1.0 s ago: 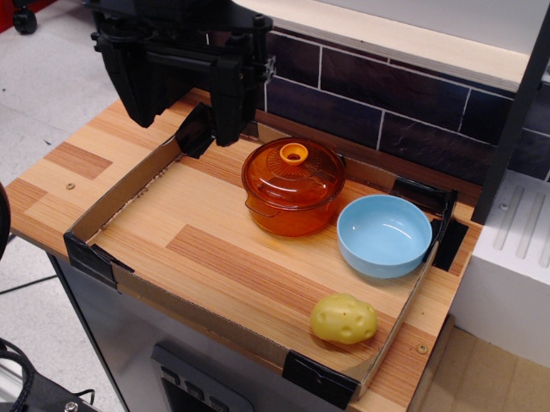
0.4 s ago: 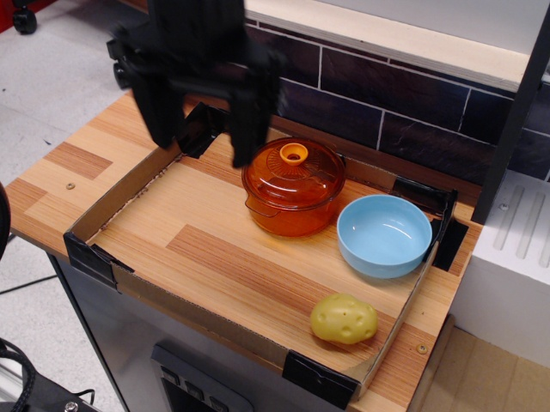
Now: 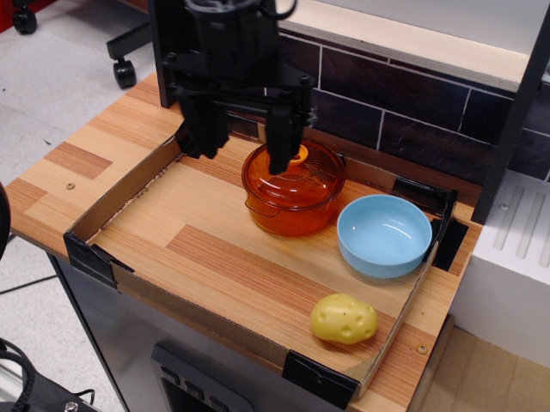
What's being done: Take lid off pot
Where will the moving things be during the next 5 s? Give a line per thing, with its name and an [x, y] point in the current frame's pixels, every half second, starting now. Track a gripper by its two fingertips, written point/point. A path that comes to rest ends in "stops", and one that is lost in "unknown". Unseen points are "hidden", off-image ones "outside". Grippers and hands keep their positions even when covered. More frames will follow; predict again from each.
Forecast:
orange transparent lid: [294, 173] [294, 173] [294, 173] [294, 173] [295, 174] [293, 169] [264, 146] [208, 157] [173, 175] [170, 202] [168, 228]
black robot gripper: [207, 156]/[278, 173] [249, 151]/[313, 165] [266, 155]/[329, 167] [268, 158]/[328, 170] [266, 164]/[314, 175] [271, 162]/[303, 167] [239, 138]/[272, 143] [180, 148]/[211, 154] [144, 166]/[173, 174] [143, 192]/[170, 202] [142, 219]/[168, 230]

